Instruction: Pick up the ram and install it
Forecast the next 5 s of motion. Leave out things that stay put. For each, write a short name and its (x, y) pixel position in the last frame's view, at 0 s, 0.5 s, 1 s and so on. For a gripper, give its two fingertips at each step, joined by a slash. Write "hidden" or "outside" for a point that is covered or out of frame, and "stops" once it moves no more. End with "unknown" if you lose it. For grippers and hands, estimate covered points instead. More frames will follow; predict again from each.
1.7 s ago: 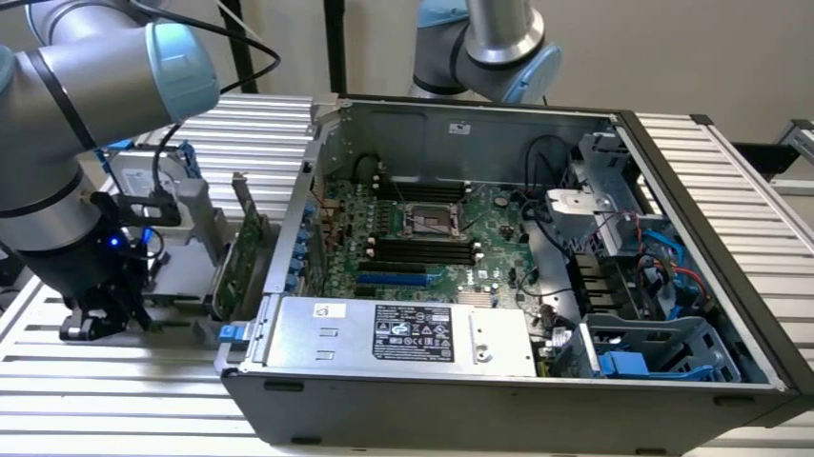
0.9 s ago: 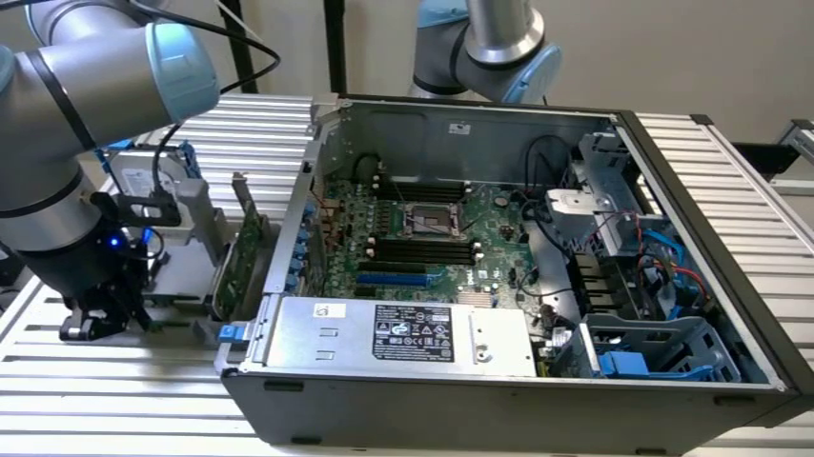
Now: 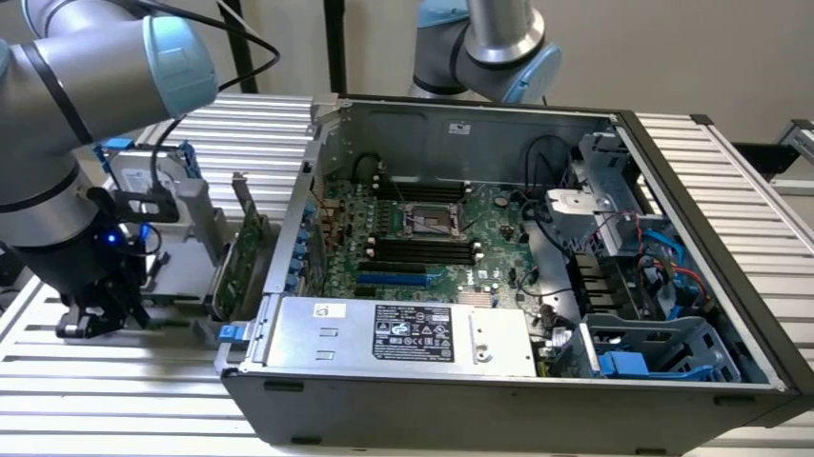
green RAM stick: (134, 320) (129, 316) (123, 311) (116, 303) (116, 292) (116, 280) (116, 268) (119, 258) (131, 246) (147, 233) (166, 221)
gripper: (134, 326)/(134, 326) (131, 323)/(131, 323) (128, 318)/(128, 318) (123, 310)/(123, 310) (116, 298)/(116, 298) (112, 284)/(112, 284) (112, 271)/(112, 271) (120, 258)/(120, 258) (135, 245)/(135, 245) (153, 232)/(153, 232) (174, 218)/(174, 218)

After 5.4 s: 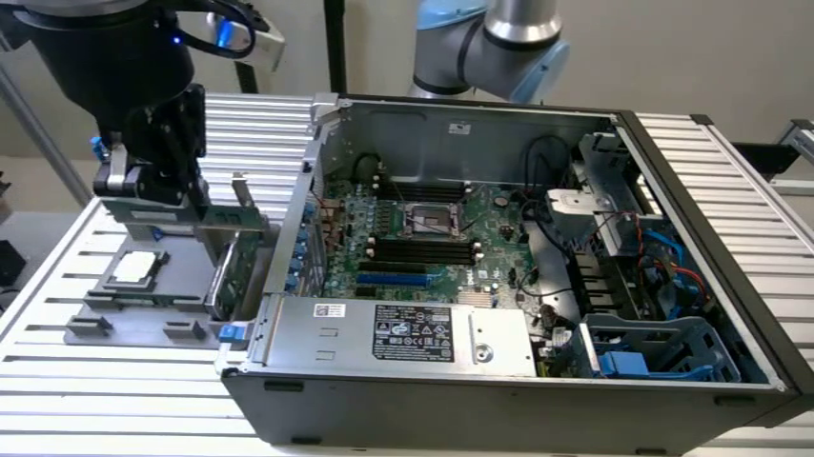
green RAM stick: (183, 215) (209, 214) (236, 213) (262, 214) (288, 214) (314, 214) (341, 215) (367, 215) (392, 214) (415, 212) (419, 199)
gripper: (192, 211)/(192, 211) (218, 209)/(218, 209) (244, 210)/(244, 210) (270, 210)/(270, 210) (296, 211)/(296, 211) (322, 211)/(322, 211) (348, 212)/(348, 212) (373, 212)/(373, 212) (398, 214)/(398, 214) (421, 212)/(421, 212) (429, 202)/(429, 202)

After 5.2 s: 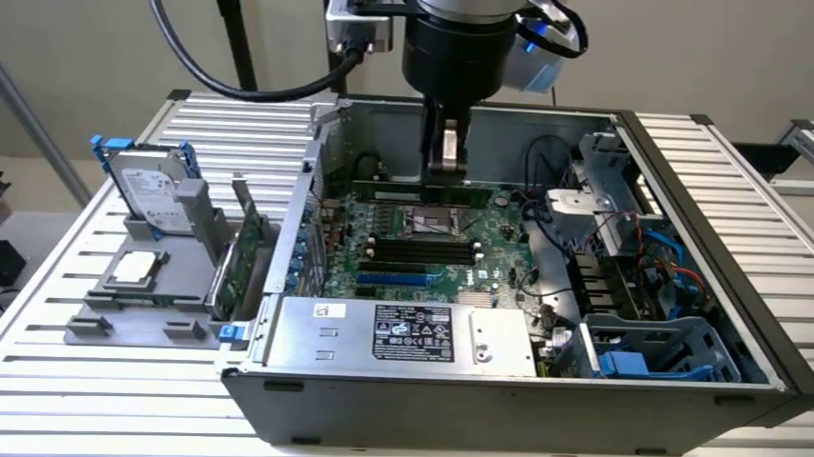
green RAM stick: (421, 194) (423, 184) (426, 176) (429, 171) (432, 170) (433, 172) (434, 173) (434, 173) (433, 177) (432, 185) (432, 194)
gripper: (429, 197)/(429, 197) (431, 185)/(431, 185) (432, 177)/(432, 177) (433, 172)/(433, 172) (439, 173)/(439, 173) (439, 175)/(439, 175) (439, 175)/(439, 175) (439, 175)/(439, 175) (439, 177)/(439, 177) (438, 187)/(438, 187) (438, 196)/(438, 196)

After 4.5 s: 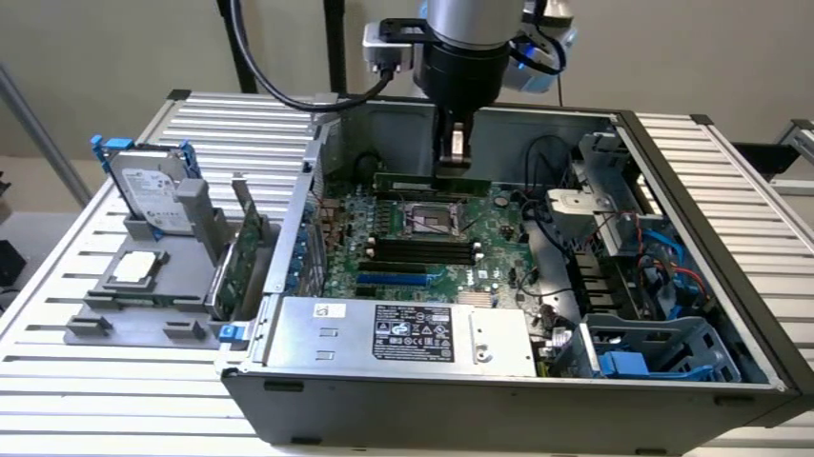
green RAM stick: (432, 185) (432, 194) (431, 202) (431, 208) (431, 213) (430, 219) (429, 225) (427, 229) (426, 235) (425, 240) (425, 243)
gripper: (438, 187)/(438, 187) (438, 196)/(438, 196) (437, 205)/(437, 205) (436, 211)/(436, 211) (436, 216)/(436, 216) (435, 222)/(435, 222) (434, 227)/(434, 227) (433, 231)/(433, 231) (432, 236)/(432, 236) (431, 242)/(431, 242) (431, 247)/(431, 247)

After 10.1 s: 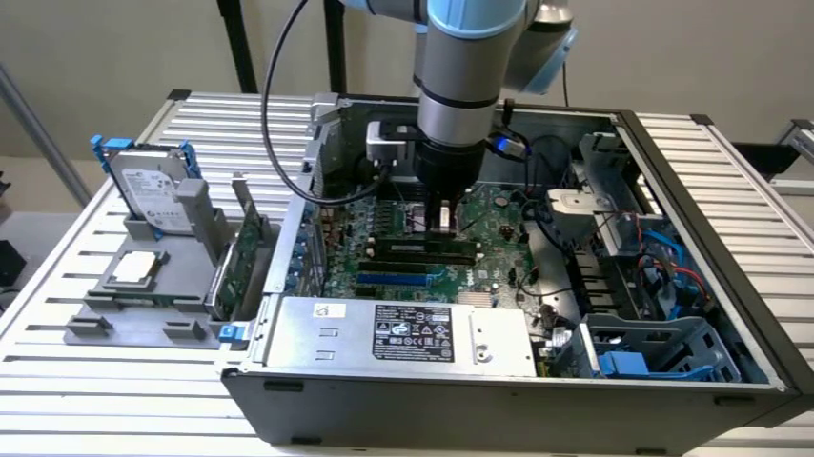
gripper: (430, 252)/(430, 252) (430, 252)/(430, 252) (430, 253)/(430, 253) (430, 253)/(430, 253) (430, 225)/(433, 270) (430, 221)/(433, 266) (429, 214)/(432, 260) (428, 241)/(428, 241) stops

